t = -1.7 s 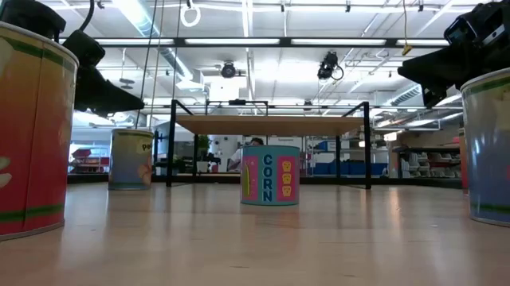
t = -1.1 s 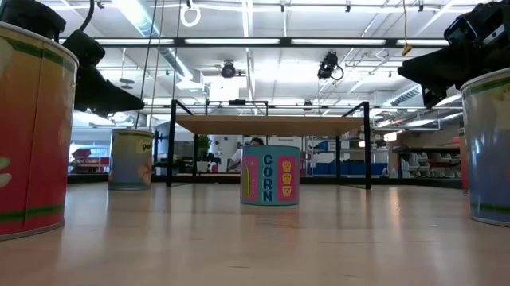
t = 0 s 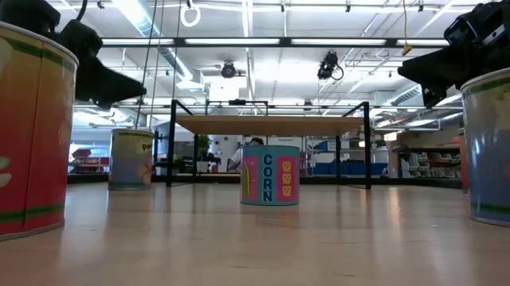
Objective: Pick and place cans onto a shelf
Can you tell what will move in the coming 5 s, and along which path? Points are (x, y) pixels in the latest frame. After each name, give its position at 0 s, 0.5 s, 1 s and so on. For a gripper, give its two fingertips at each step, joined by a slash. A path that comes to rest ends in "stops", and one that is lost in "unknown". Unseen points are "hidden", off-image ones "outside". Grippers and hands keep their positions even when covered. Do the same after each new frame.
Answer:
blue and yellow peaches can: (131, 160) (131, 160) (131, 160) (132, 160) (136, 160) (149, 146) (178, 75) (203, 43) (210, 74) (214, 97) (215, 101)
robot's left gripper: (144, 93)/(140, 87) (143, 81)/(144, 68) (105, 80)/(98, 68) (117, 124)/(97, 123) (144, 142)/(122, 140) (157, 153)/(139, 155) (168, 88)/(156, 77) (220, 41)/(217, 37) (219, 80)/(212, 77) (222, 92)/(217, 92) (221, 95)/(218, 96)
robot's right gripper: (401, 68)/(397, 72) (401, 63)/(397, 68) (401, 63)/(397, 68) (401, 63)/(397, 68) (401, 63)/(397, 68) (401, 63)/(397, 68) (401, 63)/(397, 68) (404, 14)/(402, 21) (398, 33)/(397, 39) (397, 36)/(396, 43) (396, 35)/(395, 50)

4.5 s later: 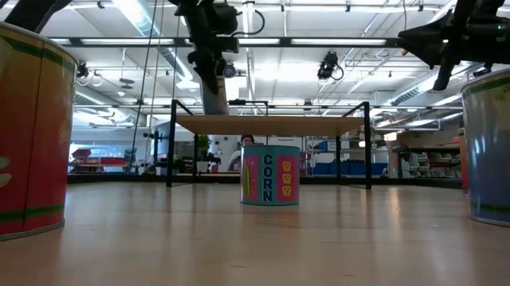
robot's left gripper: (222, 92)/(217, 92) (221, 95)/(218, 96) (223, 94)/(222, 94) (216, 93)/(219, 93) (216, 93)/(220, 92) (220, 86)/(223, 84) (223, 69)/(227, 65) (197, 65)/(209, 55) (198, 89)/(213, 85) (205, 98)/(219, 97) (225, 61)/(237, 53)
robot's right gripper: (397, 36)/(396, 43) (396, 35)/(395, 50) (396, 35)/(395, 50) (396, 36)/(394, 52) (396, 36)/(394, 52) (396, 36)/(394, 52) (395, 40)/(394, 55) (393, 49)/(394, 63) (393, 48)/(394, 63) (393, 48)/(394, 63) (395, 44)/(395, 60)

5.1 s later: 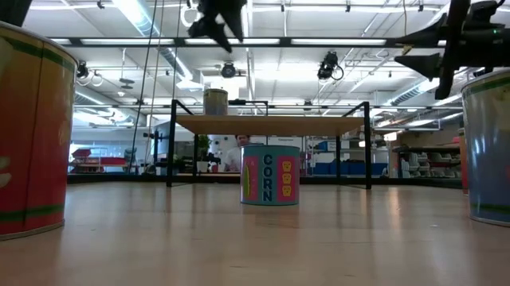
blue and yellow peaches can: (496, 148) (496, 148) (496, 148) (496, 148) (494, 148) (431, 121) (353, 87) (274, 53) (254, 75) (245, 91) (234, 95)
robot's left gripper: (233, 50)/(243, 40) (215, 2)/outside (131, 11)/outside (111, 14)/outside (128, 9)/outside (139, 13)/outside (140, 9)/outside (152, 24)/(151, 6) (178, 20)/(187, 6) (179, 8)/outside (179, 6)/outside
robot's right gripper: (394, 41)/(393, 57) (393, 21)/(387, 38) outside/(436, 23) outside/(457, 76) outside/(466, 110) outside/(468, 135) (313, 40)/(329, 67) (269, 36)/(287, 52) (251, 62)/(263, 71) (244, 81)/(254, 90) (229, 67)/(243, 80)

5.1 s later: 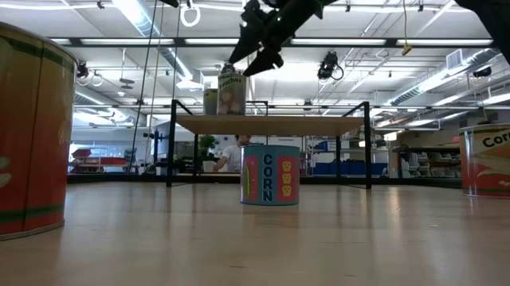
blue and yellow peaches can: (232, 95) (232, 95) (210, 95) (203, 98) (205, 98) stops
robot's left gripper: (179, 5)/outside (180, 7)/outside (185, 12)/outside (186, 23)/(199, 15) (169, 73)/(182, 75) (191, 83)/(198, 81) (195, 57)/(203, 53) (184, 60)/(194, 55) (187, 55)/(198, 50) (206, 58)/(216, 50) (230, 4)/outside
robot's right gripper: (231, 60)/(244, 74) (250, 85)/(261, 86) (225, 83)/(238, 86) (251, 57)/(260, 64) (304, 20)/(307, 32) (304, 19)/(309, 31) (263, 54)/(275, 57) (231, 89)/(247, 89) (226, 85)/(240, 86) (255, 43)/(267, 51) (344, 16)/(339, 35)

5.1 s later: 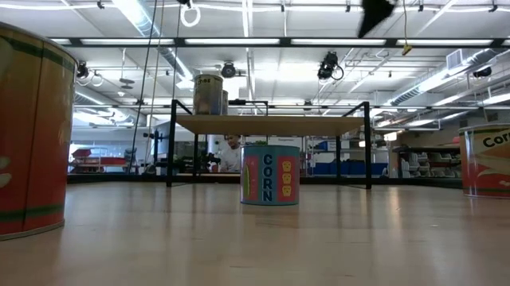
red and yellow corn can: (492, 160) (490, 160) (488, 160) (486, 160) (375, 63) (322, 83) (324, 102) (319, 106) stops
robot's right gripper: (368, 16)/(362, 39) (447, 98)/(464, 110) (464, 141)/(496, 139) (465, 148)/(497, 148) (358, 48)/(387, 59) (313, 72)/(336, 77) (313, 95)/(335, 99) (308, 98)/(331, 103) (310, 92)/(332, 97) (317, 11)/(337, 27) outside

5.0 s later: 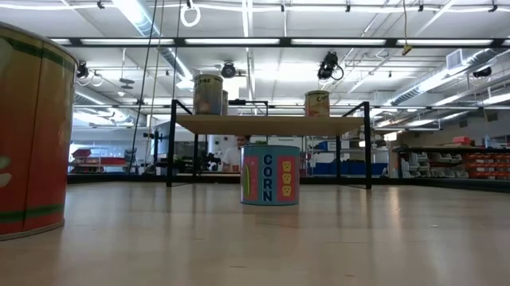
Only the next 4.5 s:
robot's right gripper: outside (318, 44)/(331, 46) (318, 89)/(318, 90) (312, 97)/(312, 97) (319, 95)/(319, 95) (317, 78)/(317, 78) outside outside outside outside

